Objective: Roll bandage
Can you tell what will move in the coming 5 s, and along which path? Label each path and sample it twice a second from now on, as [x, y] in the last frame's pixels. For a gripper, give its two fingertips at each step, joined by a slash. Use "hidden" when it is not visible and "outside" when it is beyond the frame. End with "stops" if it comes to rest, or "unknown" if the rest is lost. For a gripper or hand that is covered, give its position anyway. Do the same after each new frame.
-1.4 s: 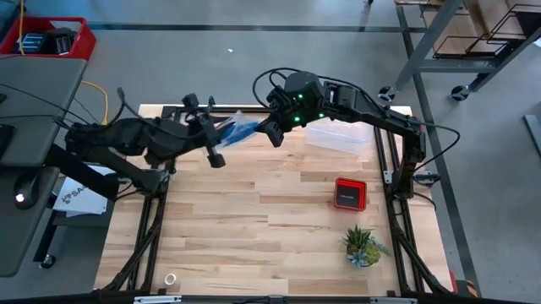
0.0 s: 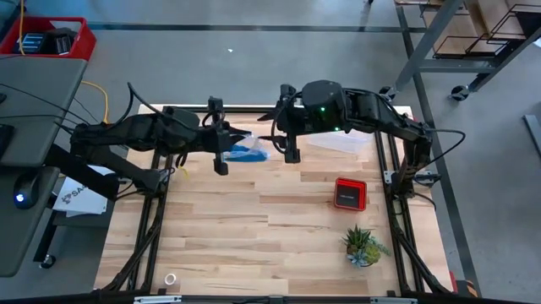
blue bandage in clear bag: [246, 150] [248, 149] [249, 147] [252, 140] [256, 126] [275, 109] [336, 94] [336, 120] [336, 121] [332, 121] [330, 121]
robot's left gripper: [250, 132]/[250, 132] [253, 129]/[253, 129] [253, 129]/[253, 129] [255, 126]/[255, 126] [232, 113]/[233, 119] [197, 115]/[200, 120] [226, 135]/[228, 139] [217, 131]/[220, 135] [214, 124]/[218, 127] [215, 124]/[219, 127] [220, 127]/[224, 130]
robot's right gripper: [260, 137]/[259, 122] [260, 148]/[258, 133] [258, 141]/[257, 132] [257, 134]/[257, 134] [261, 122]/[261, 122] [285, 99]/[285, 99] [342, 73]/[342, 73] [335, 109]/[335, 109] [337, 109]/[338, 108] [356, 92]/[360, 91] [363, 89]/[363, 89]

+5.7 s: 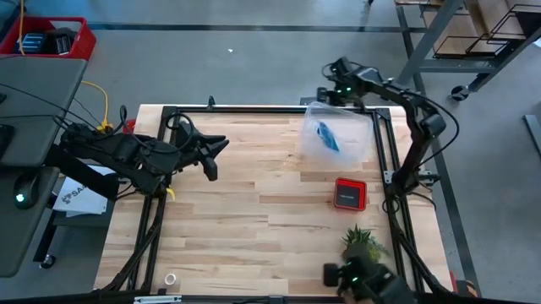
blue bandage in clear bag: [327, 136] [320, 157] [307, 159] [294, 162] [281, 164] [262, 167] stops
clear plastic container: [336, 134] [330, 151] [316, 153] [301, 156] [287, 158] [268, 160] stops
robot's left gripper: [226, 136]/[229, 140] [225, 136]/[228, 140] [227, 132]/[230, 136] [221, 137]/[222, 137] [216, 153]/[216, 153] [228, 165]/[228, 165] [225, 167]/[225, 167] stops
robot's right gripper: [332, 106]/[332, 106] [303, 115]/[303, 115] [375, 131]/[375, 131] [352, 143]/[352, 143] [323, 153]/[323, 153] [304, 156]/[304, 156] [305, 152]/[305, 152] [310, 171]/[310, 171] [316, 163]/[316, 163] [322, 172]/[322, 172] [329, 181]/[329, 181]

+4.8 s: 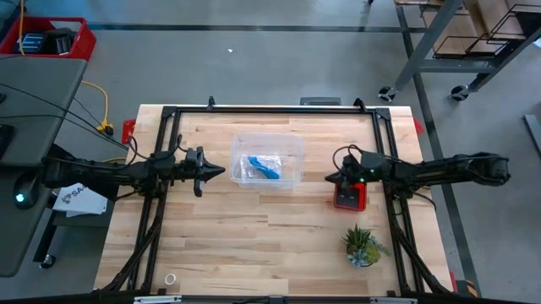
robot's left gripper: [225, 170]/[225, 170] [225, 171]/[225, 171] [225, 171]/[225, 171] [225, 171]/[225, 171] [219, 177]/[219, 177] [213, 168]/[213, 168] stops
robot's right gripper: [324, 178]/[324, 178] [333, 175]/[333, 175] [340, 171]/[340, 171] stops

